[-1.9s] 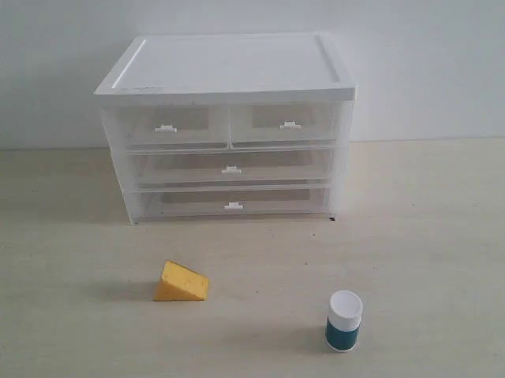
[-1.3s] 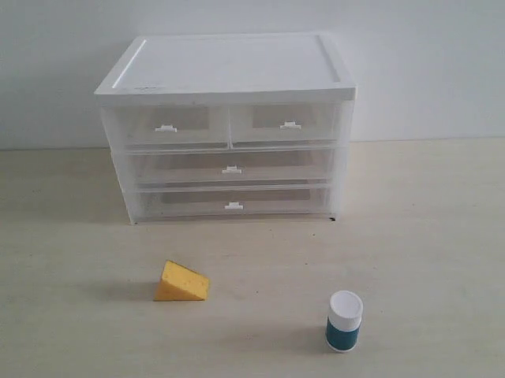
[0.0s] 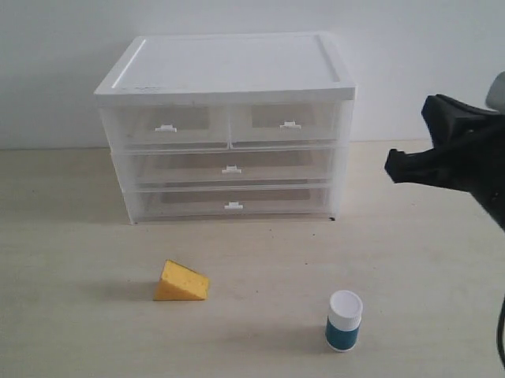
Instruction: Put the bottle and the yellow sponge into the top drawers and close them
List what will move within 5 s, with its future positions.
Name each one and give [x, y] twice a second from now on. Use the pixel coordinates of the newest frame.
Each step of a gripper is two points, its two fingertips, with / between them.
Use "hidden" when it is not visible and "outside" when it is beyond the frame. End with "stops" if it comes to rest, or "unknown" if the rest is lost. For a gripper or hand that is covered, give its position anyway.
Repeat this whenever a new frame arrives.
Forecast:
small clear plastic drawer: [285, 117] [285, 117] [285, 117] [285, 117] [285, 117] [285, 117] [285, 117] [285, 118] [285, 119] [288, 126] [295, 143]
robot's right gripper: [428, 103]/[428, 103] [343, 154]/[343, 154] [300, 152]/[303, 152] [263, 145]/[319, 141] [265, 128]/[319, 125] [279, 120]/[332, 115] [274, 119]/[327, 114] [278, 120]/[323, 116] [279, 125]/[300, 122] [282, 136]/[303, 133] [284, 160]/[307, 157]

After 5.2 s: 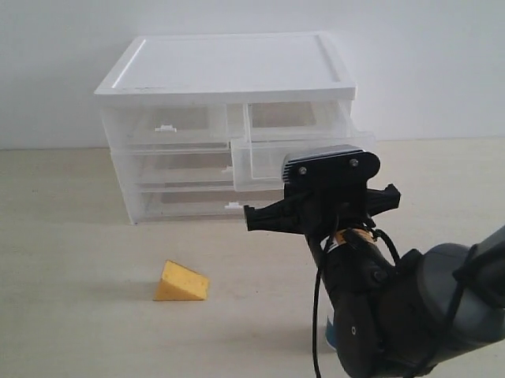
white bottle with teal label: [344, 321] [344, 321] [344, 321] [344, 321] [344, 321] [344, 321] [344, 321] [344, 321] [349, 315] [350, 302] [336, 266]
robot's right gripper: [288, 168]/[311, 164] [271, 175]/[312, 169] [251, 211]/[317, 192] [239, 286]/[239, 286] [367, 285]/[369, 282] [335, 312]/[365, 269] [324, 329]/[352, 287] [324, 331]/[350, 289] [330, 315]/[343, 292] [331, 312]/[343, 290] [323, 274]/[333, 248]

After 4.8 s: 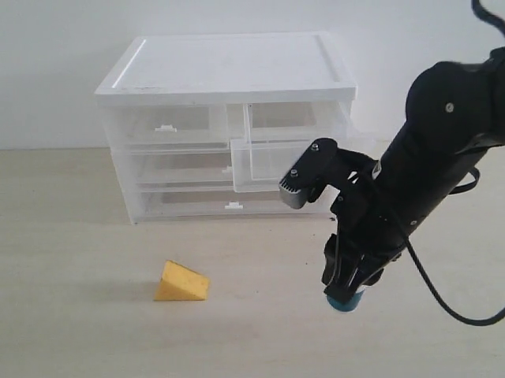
white bottle with teal label: [350, 283] [316, 239] [284, 120] [292, 93] [284, 122] [300, 145] [307, 154] stops
robot's right gripper: [330, 284]/[343, 261] [300, 235]/[304, 205] [280, 104]/[286, 80] [286, 78]/[299, 68] [278, 111]/[289, 102] [276, 120]/[300, 102] [314, 71]/[329, 64] [368, 49]/[368, 49] [351, 134]/[351, 134] [442, 168]/[442, 168] [432, 118]/[432, 118]

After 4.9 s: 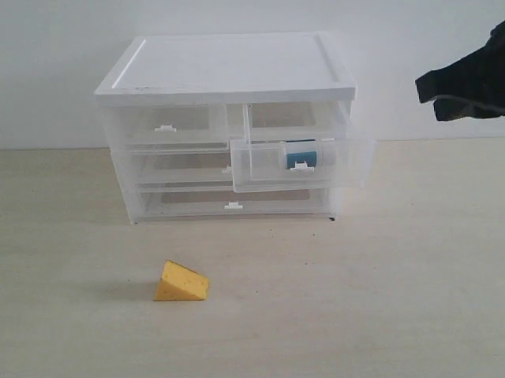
white bottle with teal label: [308, 154] [308, 154] [308, 154] [308, 154] [308, 154] [308, 154] [306, 147] [304, 140] [301, 132] stops
small clear plastic drawer: [298, 150] [298, 150] [298, 150] [298, 150] [298, 150] [298, 150] [296, 143] [293, 136] [290, 129] stops
robot's right gripper: [440, 109]/[440, 109] [390, 152]/[390, 152] [342, 163]/[342, 163] [306, 164]/[306, 164] [279, 142]/[278, 123] [270, 163]/[272, 129] [269, 139]/[269, 136] [265, 122]/[266, 120] [262, 138]/[266, 101] [257, 90]/[280, 59] [283, 131]/[284, 131]

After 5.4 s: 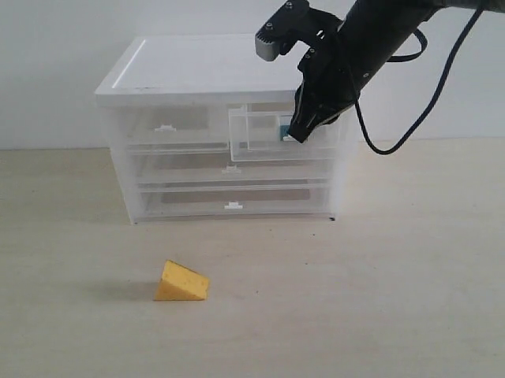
white bottle with teal label: [301, 130] [296, 120] stops
small clear plastic drawer: [290, 127] [285, 117] stops
robot's right gripper: [297, 127]/[298, 126] [294, 119]/[295, 119] [308, 146]/[308, 145] [407, 141]/[407, 140] outside outside outside outside outside outside outside

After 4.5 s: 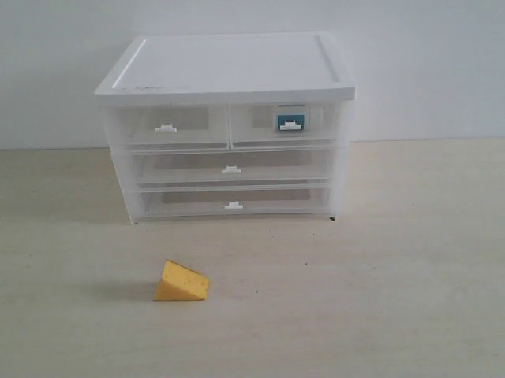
robot's left gripper: outside outside outside outside outside outside outside [24, 126]/[28, 126] [89, 142]/[92, 142] [107, 160]/[129, 161] [153, 137]/[199, 143]

